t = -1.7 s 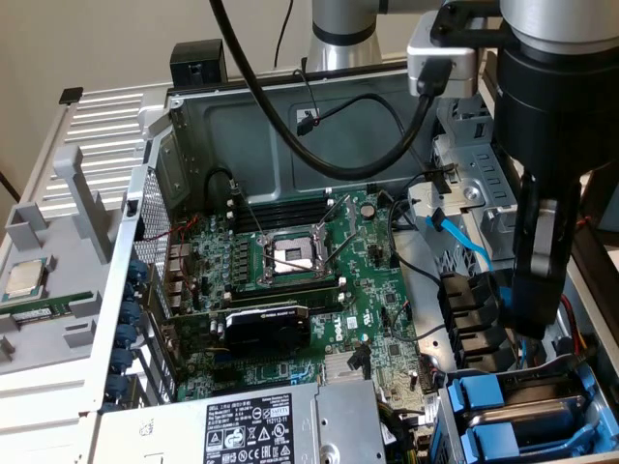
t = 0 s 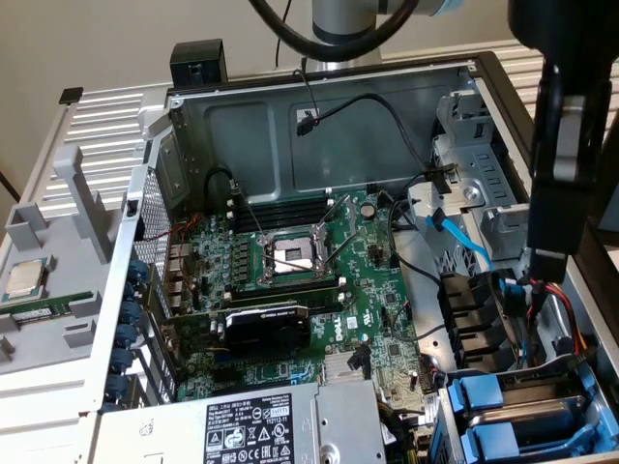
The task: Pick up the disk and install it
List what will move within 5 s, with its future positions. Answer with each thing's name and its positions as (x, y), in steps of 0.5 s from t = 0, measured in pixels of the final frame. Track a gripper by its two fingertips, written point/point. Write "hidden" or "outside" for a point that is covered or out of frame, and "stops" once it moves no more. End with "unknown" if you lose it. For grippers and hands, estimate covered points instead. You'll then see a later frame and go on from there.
black robot gripper: (535, 268)/(547, 281) (536, 276)/(548, 292) (538, 284)/(549, 302) (539, 292)/(549, 313) (541, 298)/(554, 318) (544, 303)/(561, 319) (546, 305)/(569, 316) (547, 305)/(573, 323) (547, 304)/(573, 336) (546, 303)/(574, 349) (546, 302)/(574, 362)

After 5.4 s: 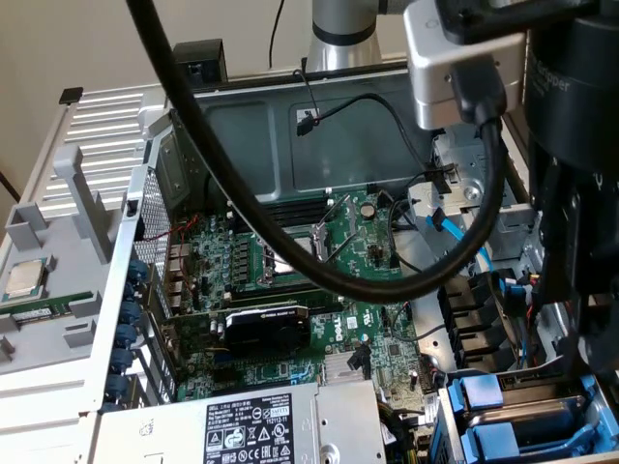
black robot gripper: (545, 302)/(574, 372) (545, 301)/(575, 373) (544, 301)/(576, 371) (542, 304)/(579, 371) (540, 308)/(582, 373) (541, 317)/(586, 381) (548, 326)/(592, 386) (558, 336)/(600, 389) (558, 339)/(598, 387) (558, 342)/(597, 386) (558, 345)/(595, 384)

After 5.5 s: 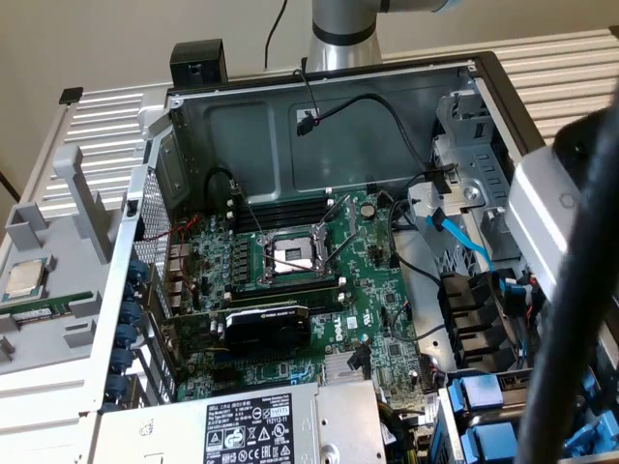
black robot gripper: (558, 348)/(594, 383) (558, 349)/(592, 381) (556, 350)/(589, 382) (551, 349)/(586, 383) (550, 349)/(585, 383) (548, 349)/(584, 383) (547, 348)/(583, 383) (545, 348)/(583, 383) stops

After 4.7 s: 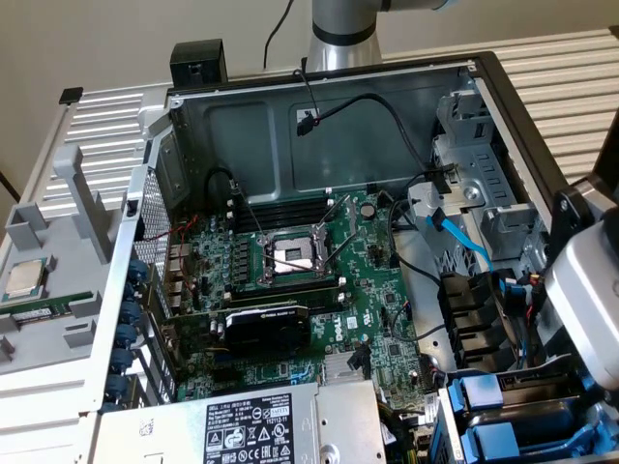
black robot gripper: (543, 350)/(581, 384) (541, 351)/(580, 384) (540, 351)/(579, 385) (540, 352)/(578, 385) (539, 352)/(578, 385) (539, 352)/(577, 385) (544, 358)/(570, 381) (548, 364)/(562, 378) stops

